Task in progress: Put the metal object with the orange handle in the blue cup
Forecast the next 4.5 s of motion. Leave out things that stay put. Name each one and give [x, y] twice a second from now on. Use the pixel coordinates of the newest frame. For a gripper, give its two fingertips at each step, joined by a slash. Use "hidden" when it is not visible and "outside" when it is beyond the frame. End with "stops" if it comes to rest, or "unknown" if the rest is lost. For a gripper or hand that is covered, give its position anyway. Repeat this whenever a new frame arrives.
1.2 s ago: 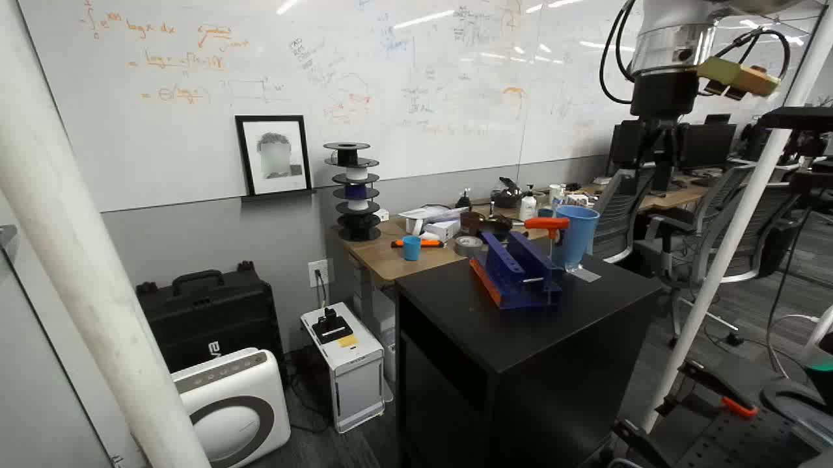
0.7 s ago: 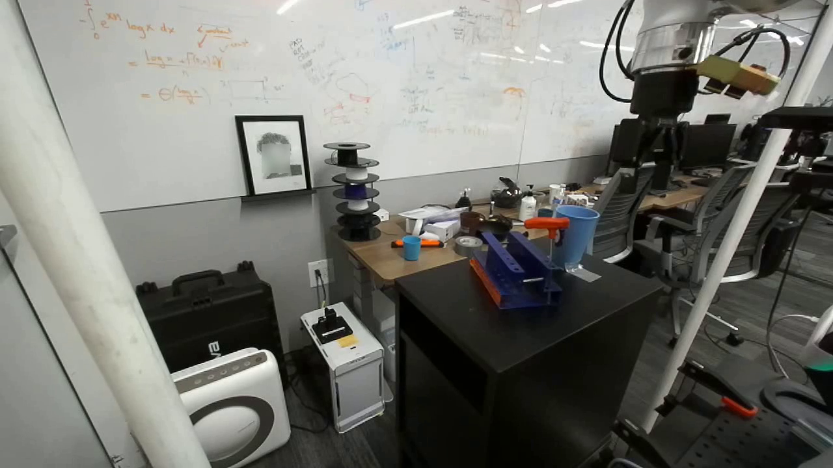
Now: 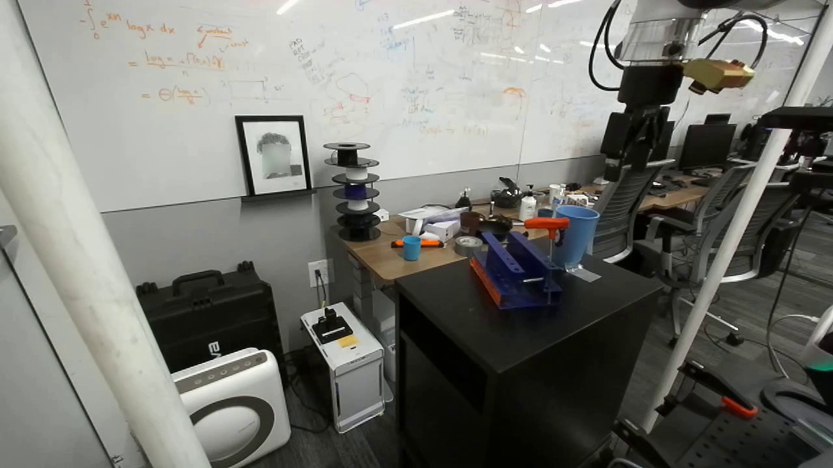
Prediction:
orange T-handle hex key: [549, 246] [549, 246] [549, 246] [549, 246] [548, 246] [546, 222] [554, 177] [579, 153] [582, 178] [565, 214]
gripper: [636, 173]/[611, 183] [577, 178]/[562, 188] [567, 203]/[559, 212] [563, 219]/[560, 228] [562, 234]/[561, 237] [562, 218]/[561, 220] [566, 167]/[565, 169] [609, 127]/[606, 131] [602, 159]/[598, 162] [598, 174]/[586, 181]

